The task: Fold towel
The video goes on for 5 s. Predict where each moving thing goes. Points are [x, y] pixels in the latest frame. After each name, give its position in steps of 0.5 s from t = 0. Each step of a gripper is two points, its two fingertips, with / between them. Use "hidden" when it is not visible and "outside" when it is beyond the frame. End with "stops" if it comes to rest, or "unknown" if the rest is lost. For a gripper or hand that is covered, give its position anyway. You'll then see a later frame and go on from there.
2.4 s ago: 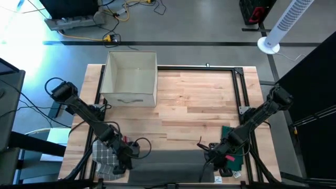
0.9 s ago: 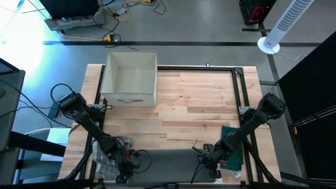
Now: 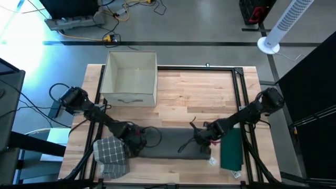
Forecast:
dark grey towel: [171, 143] [170, 141] [170, 138] [169, 135] [172, 134] [174, 133] [177, 132] [177, 132] [178, 132] [181, 132] [176, 130]
left gripper: [135, 149]/[136, 147] [133, 146]/[134, 144] [130, 143]/[132, 141] [128, 140]/[129, 138] [130, 137]/[131, 135] [131, 135]/[133, 133] [133, 132]/[135, 131] [133, 132]/[135, 131] [134, 132]/[135, 131] [137, 134]/[138, 132] [145, 136]/[146, 134]
right gripper: [202, 142]/[201, 140] [201, 138]/[199, 136] [199, 135]/[198, 133] [197, 131]/[196, 129] [201, 129]/[200, 127] [204, 127]/[203, 124] [207, 125]/[206, 121] [208, 125]/[208, 121] [210, 126]/[209, 123] [212, 123]/[211, 121] [200, 117]/[199, 115]

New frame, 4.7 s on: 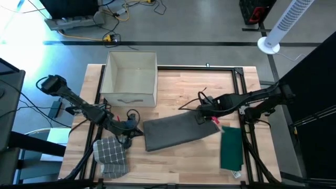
dark grey towel: [181, 131] [173, 130] [167, 132] [164, 134] stops
left gripper: [142, 135]/[143, 133] [146, 136]/[147, 134] [147, 137]/[147, 135] [147, 137]/[148, 135] [146, 137]/[147, 134] [146, 136]/[146, 133] [146, 136]/[146, 132] [146, 134]/[147, 129] [146, 132]/[147, 128] [146, 132]/[147, 129] [149, 133]/[150, 131]
right gripper: [211, 119]/[209, 117] [194, 117]/[193, 114] [169, 127]/[168, 125] [153, 135]/[152, 133] [152, 136]/[149, 133] [158, 136]/[154, 129] [170, 134]/[166, 128] [176, 132]/[173, 126] [174, 125]/[171, 120] [173, 120]/[170, 115] [175, 128]/[172, 122]

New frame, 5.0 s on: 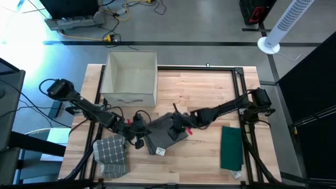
dark grey towel: [165, 133] [164, 134] [161, 134] [166, 130] [180, 101] [183, 98] [186, 94] [188, 92] [190, 90] stops
left gripper: [149, 133]/[150, 131] [148, 137]/[148, 135] [139, 135]/[140, 134] [131, 135]/[133, 134] [131, 135]/[133, 134] [132, 133]/[134, 132] [132, 133]/[134, 131] [132, 133]/[134, 131] [132, 133]/[134, 131] [132, 135]/[134, 134] [132, 141]/[133, 139]
right gripper: [175, 128]/[172, 122] [178, 133]/[176, 128] [172, 132]/[171, 130] [174, 128]/[173, 125] [183, 96]/[182, 93] [181, 104]/[178, 100] [178, 108]/[177, 105] [187, 102]/[186, 99] [198, 100]/[197, 96] [214, 112]/[212, 106] [221, 121]/[217, 115]

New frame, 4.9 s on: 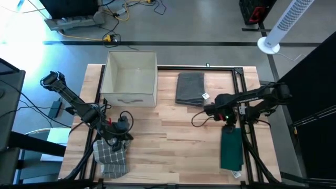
green towel: [232, 148] [232, 148] [232, 148] [226, 144] [207, 126] [191, 97] [191, 85] [191, 83] stops
left gripper: [132, 140]/[133, 139] [132, 142]/[133, 141] [132, 142]/[134, 141] [132, 141]/[134, 140] [134, 139]/[135, 138] [135, 138]/[136, 136] [134, 139]/[136, 137] [134, 139]/[135, 137] [134, 138]/[135, 137] [134, 137]/[135, 135] [117, 152]/[120, 149]
right gripper: [219, 120]/[216, 114] [226, 125]/[223, 119] [228, 128]/[227, 124] [222, 122]/[221, 121] [207, 106]/[206, 104] [198, 79]/[196, 78] [196, 69]/[194, 68] [195, 69]/[192, 68] [194, 71]/[189, 69] [192, 74]/[186, 70] [184, 102]/[180, 95]

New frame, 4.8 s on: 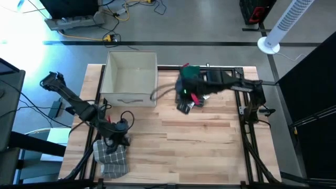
grey checkered towel: [112, 156] [112, 156] [112, 156] [112, 156] [112, 156] [131, 150] [154, 143] [174, 137] [162, 138] [164, 145] [165, 145]
left gripper: [128, 146]/[130, 144] [102, 162]/[106, 157] [101, 175]/[111, 170] [104, 174]/[110, 171] [107, 173]/[109, 172] [125, 158]/[127, 157] [148, 140]/[150, 138] [156, 127]/[158, 125] [130, 126]/[132, 124] [135, 124]/[136, 123] [138, 124]/[140, 123]
right gripper: [184, 94]/[180, 87] [184, 112]/[181, 106] [187, 115]/[184, 109] [187, 115]/[184, 109] [187, 115]/[184, 109] [191, 118]/[188, 112] [196, 122]/[194, 115] [200, 125]/[197, 117] [195, 128]/[191, 119] [186, 143]/[184, 131] [186, 176]/[185, 166]

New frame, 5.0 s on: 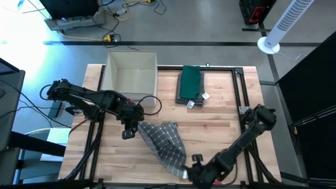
grey checkered towel: [165, 145] [165, 145] [165, 145] [164, 141] [161, 137] [156, 135] [156, 132] [156, 122] [161, 126] [168, 134] [168, 146]
left gripper: [138, 124]/[140, 123] [138, 125]/[139, 123] [137, 125]/[139, 123] [135, 125]/[137, 124] [128, 124]/[129, 123] [115, 120]/[117, 119] [108, 111]/[110, 109] [102, 95]/[104, 94] [95, 101]/[97, 100] [88, 113]/[89, 111] [75, 119]/[77, 117]
right gripper: [186, 176]/[185, 166] [177, 176]/[173, 170] [172, 169]/[171, 166] [176, 156]/[176, 154] [189, 137]/[190, 135] [197, 130]/[197, 128] [209, 119]/[210, 117] [219, 98]/[221, 95] [235, 111]/[236, 108] [251, 133]/[251, 129] [265, 144]/[265, 140]

